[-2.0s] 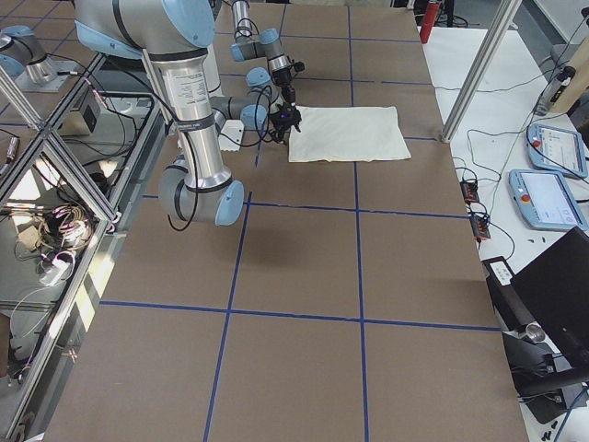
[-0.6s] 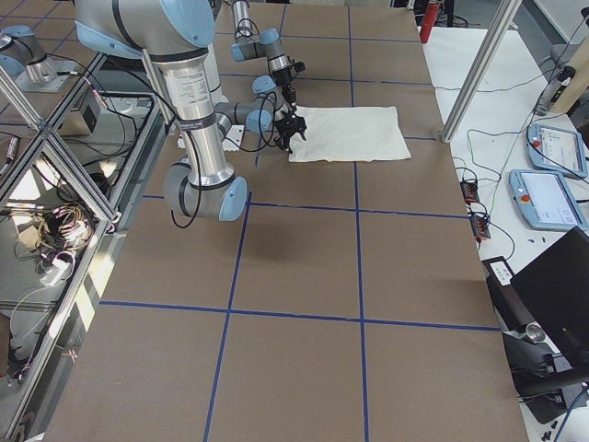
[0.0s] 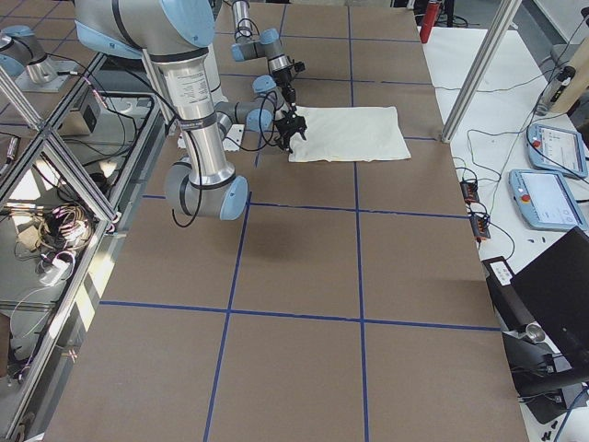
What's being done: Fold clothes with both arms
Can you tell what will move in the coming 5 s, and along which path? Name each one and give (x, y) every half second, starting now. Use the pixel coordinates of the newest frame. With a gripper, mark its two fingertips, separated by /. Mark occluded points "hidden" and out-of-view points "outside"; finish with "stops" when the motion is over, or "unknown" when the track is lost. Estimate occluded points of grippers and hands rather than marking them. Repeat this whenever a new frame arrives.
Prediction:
cream folded garment: (347, 134) (348, 134) (348, 134) (348, 133) (339, 131) (314, 128) (308, 129) (311, 133) (315, 137) stops
robot's left gripper: (295, 113)/(296, 113) (296, 113)/(296, 113) (295, 113)/(296, 113) (295, 111)/(295, 111) (291, 96)/(291, 96) (283, 72)/(284, 72) (281, 72)/(281, 72) (299, 81)/(299, 81) (319, 89)/(319, 89) (330, 100)/(330, 100) (334, 103)/(335, 104)
robot's right gripper: (305, 141)/(292, 152) (305, 141)/(294, 151) (303, 146)/(299, 148) (305, 142)/(304, 142) (291, 122)/(290, 123) (266, 108)/(265, 109) (270, 108)/(269, 108) (288, 116)/(287, 117) (306, 128)/(306, 129) (314, 138)/(313, 139) (322, 143)/(322, 143)

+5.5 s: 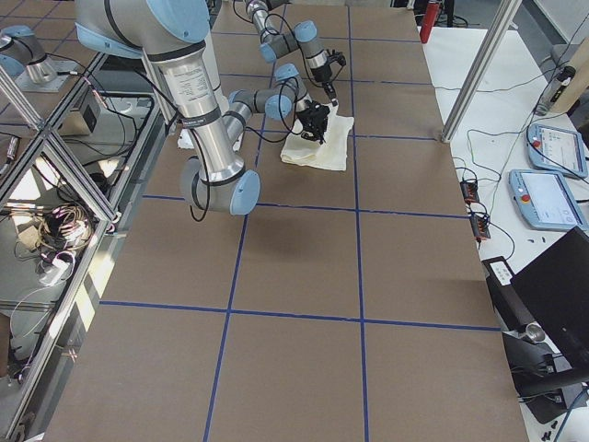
robot's left gripper: (337, 109)/(337, 109) (338, 112)/(338, 112) (338, 112)/(338, 113) (338, 111)/(339, 113) (345, 94)/(345, 100) (346, 86)/(346, 94) (346, 86)/(346, 94) (346, 86)/(345, 94) (345, 87)/(344, 95) (328, 100)/(324, 106) (315, 109)/(311, 113)
robot's right gripper: (324, 145)/(324, 146) (327, 149)/(326, 149) (330, 151)/(330, 151) (334, 151)/(332, 153) (336, 135)/(328, 149) (319, 134)/(315, 149) (322, 145)/(321, 158) (351, 157)/(349, 168) (383, 157)/(381, 171) (384, 146)/(382, 161) (384, 145)/(381, 161)

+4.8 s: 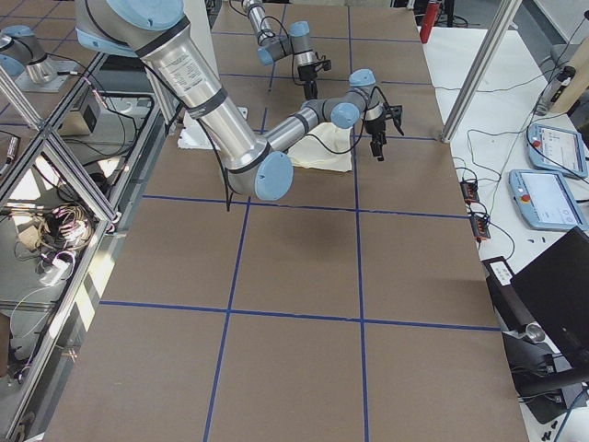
robot's left gripper: (317, 107)/(313, 111) (313, 111)/(309, 115) (309, 115)/(305, 118) (308, 117)/(306, 119) (307, 117)/(306, 118) (306, 115)/(306, 116) (306, 115)/(306, 115) (304, 114)/(304, 114) (300, 110)/(300, 110) (299, 107)/(298, 108) (297, 99)/(294, 100)

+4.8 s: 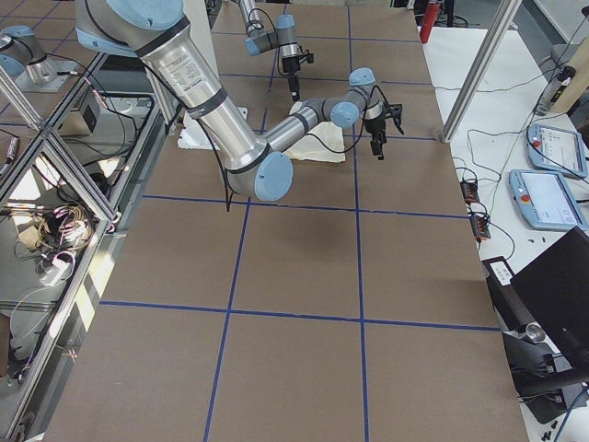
robot's left gripper: (298, 101)/(296, 102) (297, 105)/(295, 106) (299, 111)/(298, 114) (300, 112)/(298, 115) (300, 111)/(298, 114) (303, 97)/(300, 101) (323, 63)/(317, 70) (346, 21)/(338, 31) outside/(333, 5) outside/(324, 5) outside/(323, 6)
robot's right gripper: (384, 144)/(382, 159) (384, 144)/(382, 159) (384, 144)/(381, 160) (384, 145)/(381, 160) (383, 145)/(381, 160) (384, 144)/(382, 160) (392, 168)/(396, 188) (377, 225)/(385, 251) (331, 257)/(333, 287) (285, 270)/(288, 301) (277, 280)/(280, 312)

